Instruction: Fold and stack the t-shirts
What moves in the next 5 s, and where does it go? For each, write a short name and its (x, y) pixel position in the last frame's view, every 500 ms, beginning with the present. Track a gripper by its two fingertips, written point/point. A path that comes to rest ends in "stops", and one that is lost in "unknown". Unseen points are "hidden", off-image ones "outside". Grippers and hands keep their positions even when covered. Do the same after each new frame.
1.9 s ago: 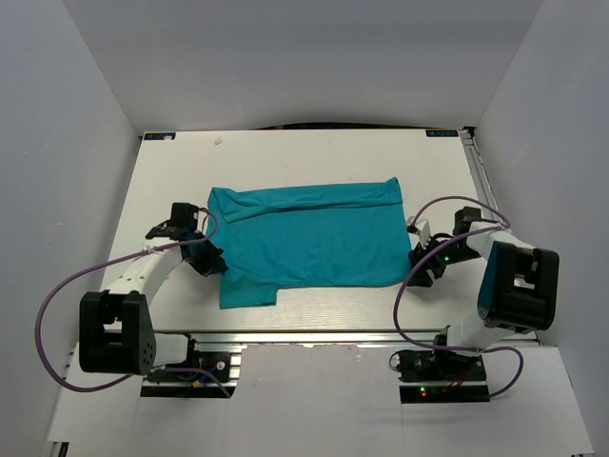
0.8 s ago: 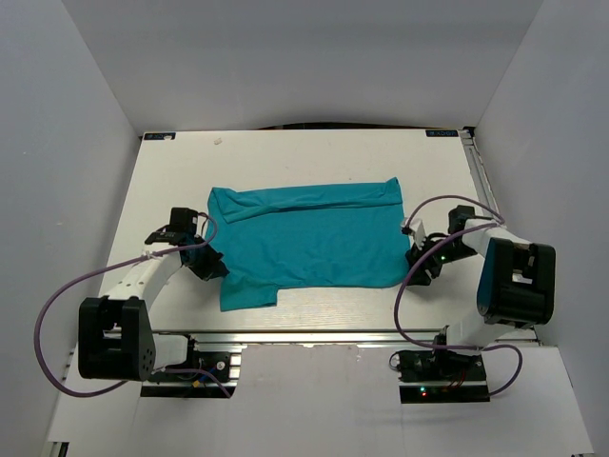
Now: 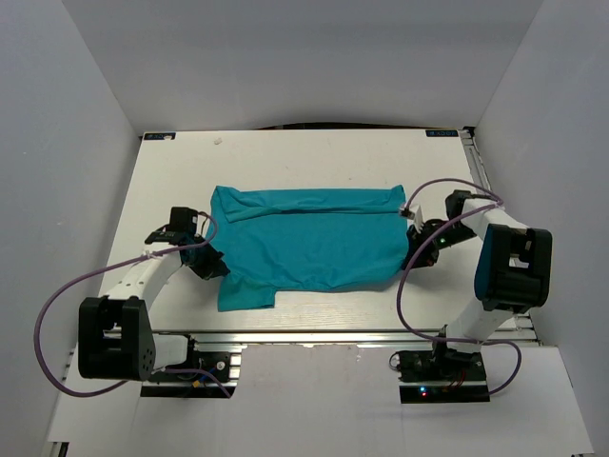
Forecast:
teal t-shirt: (307, 242) (309, 233) stops
robot's left gripper: (228, 271)/(228, 271) (225, 242)/(225, 242) (227, 239)/(227, 239) (230, 240)/(230, 240) (231, 241)/(231, 241) stops
robot's right gripper: (403, 268)/(403, 268) (402, 253)/(402, 253) (402, 251)/(402, 251) (394, 245)/(399, 244) (396, 221)/(403, 218) (396, 244)/(405, 240) (396, 245)/(403, 242) (396, 245)/(397, 244) (395, 243)/(401, 238) (387, 247)/(393, 232) (390, 243)/(395, 225)

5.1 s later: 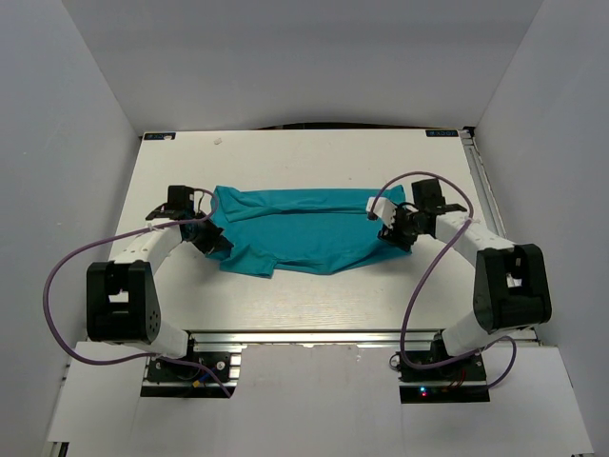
teal t-shirt: (307, 229) (307, 229) (307, 229) (307, 220) (306, 217) stops
robot's left gripper: (232, 245)/(232, 245) (232, 245)/(232, 245) (232, 243)/(232, 243) (217, 210)/(217, 210) (215, 210)/(215, 210) (214, 204)/(214, 204) (215, 203)/(215, 203) (216, 207)/(216, 207) (217, 205)/(217, 205) (219, 200)/(219, 200) (221, 201)/(221, 201)
robot's right gripper: (390, 244)/(394, 227) (393, 244)/(395, 238) (391, 233)/(391, 233) (395, 219)/(395, 219) (403, 213)/(403, 213) (404, 205)/(404, 205) (403, 197)/(403, 197) stops

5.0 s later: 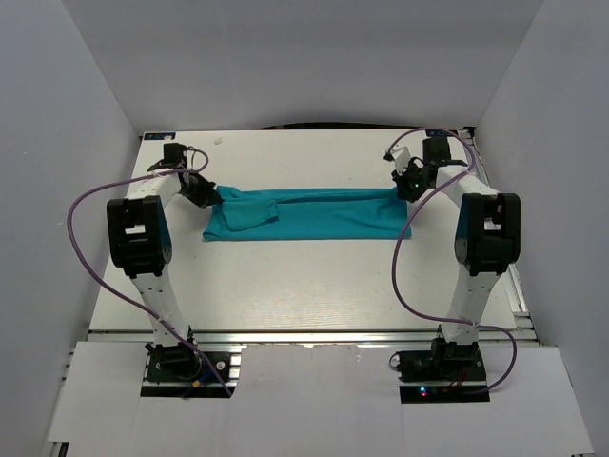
robot's left gripper: (221, 201)/(221, 201) (217, 195)/(220, 190) (214, 180)/(215, 178) (225, 193)/(225, 193) (227, 206)/(227, 206) (225, 206)/(225, 206) (204, 194)/(219, 179) (207, 213)/(225, 202) (216, 208)/(232, 199) (227, 209)/(228, 208) (229, 208)/(229, 208)
robot's right gripper: (400, 196)/(400, 196) (400, 198)/(406, 192) (396, 182)/(398, 180) (385, 190)/(385, 190) (389, 192)/(389, 192) (382, 181)/(382, 181) (378, 189)/(384, 181) (377, 190)/(383, 182) (377, 193)/(384, 185) (377, 194)/(383, 186) (377, 201)/(383, 193)

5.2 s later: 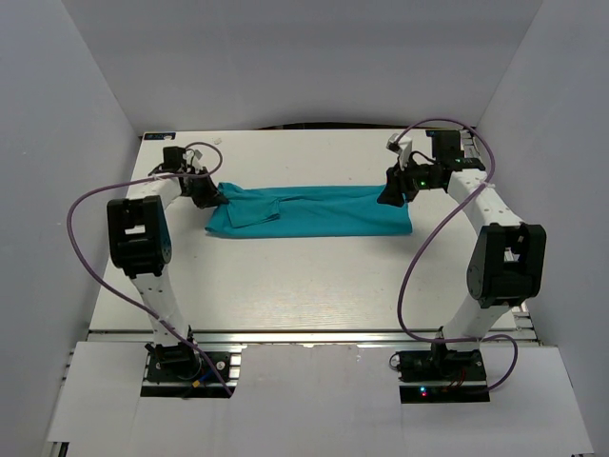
teal t-shirt: (308, 210) (310, 208) (323, 206) (333, 208) (336, 208) (338, 208) (339, 208) (341, 207) (350, 207) stops
robot's left gripper: (228, 202)/(228, 202) (233, 188)/(233, 188) (288, 171)/(288, 171) (306, 188)/(306, 188) (311, 190)/(311, 190) (314, 195)/(314, 195) (316, 204)/(321, 201) (324, 192)/(335, 185) (325, 178)/(335, 171) (330, 189)/(340, 181) (306, 173)/(317, 166)
robot's right gripper: (377, 200)/(384, 193) (377, 201)/(384, 193) (378, 205)/(384, 197) (378, 208)/(385, 200) (378, 209)/(384, 202) (378, 210)/(385, 203) (378, 213)/(385, 206) (378, 213)/(385, 207) (378, 214)/(384, 207) (377, 213)/(384, 207) (357, 216)/(362, 204)

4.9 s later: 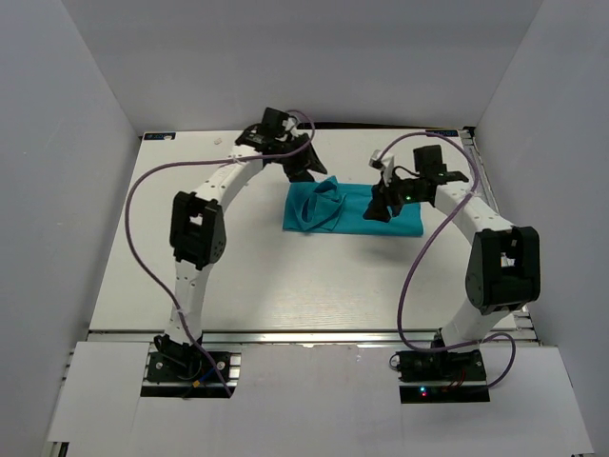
robot's left gripper: (314, 179)/(326, 171) (268, 189)/(280, 181) (251, 203)/(262, 194) (251, 207)/(262, 197) (253, 208)/(264, 199) (255, 207)/(266, 198) (262, 196)/(272, 187) (304, 196)/(312, 191) (313, 205)/(321, 200) (315, 209)/(324, 204) (314, 210)/(326, 202)
robot's right gripper: (363, 216)/(368, 206) (326, 199)/(328, 182) (315, 202)/(317, 189) (317, 202)/(317, 201) (338, 209)/(338, 209) (344, 222)/(345, 221) (348, 232)/(350, 230) (354, 222)/(357, 220) (345, 181)/(348, 179) (326, 180)/(329, 179) (324, 185)/(327, 185)

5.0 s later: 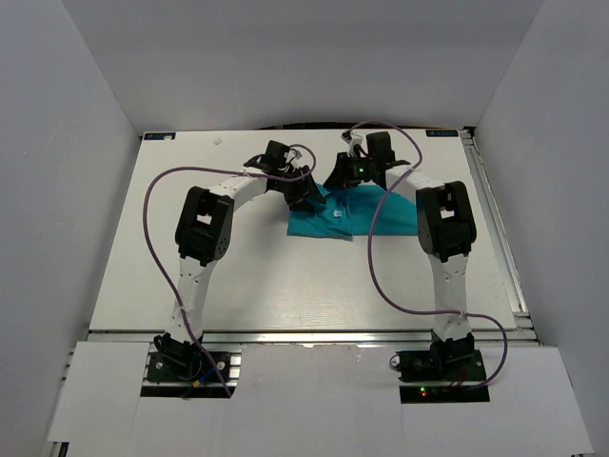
teal t-shirt: (356, 209) (356, 209) (356, 209) (356, 209) (356, 209) (356, 209) (356, 209) (355, 209) (349, 209) (342, 208) (326, 202)
robot's left gripper: (314, 210)/(326, 202) (311, 196)/(325, 187) (305, 198)/(318, 187) (274, 179)/(289, 167) (250, 186)/(266, 173) (251, 192)/(266, 178) (251, 193)/(266, 178) (252, 193)/(267, 178) (254, 196)/(268, 181) (255, 200)/(269, 186) (257, 207)/(270, 192)
robot's right gripper: (324, 185)/(327, 185) (335, 186)/(338, 185) (342, 186)/(345, 186) (366, 175)/(379, 170) (413, 203)/(435, 198) (412, 212)/(431, 209) (406, 210)/(423, 207) (408, 207)/(415, 206) (403, 208)/(403, 208) (386, 189)/(386, 189) (346, 176)/(346, 176)

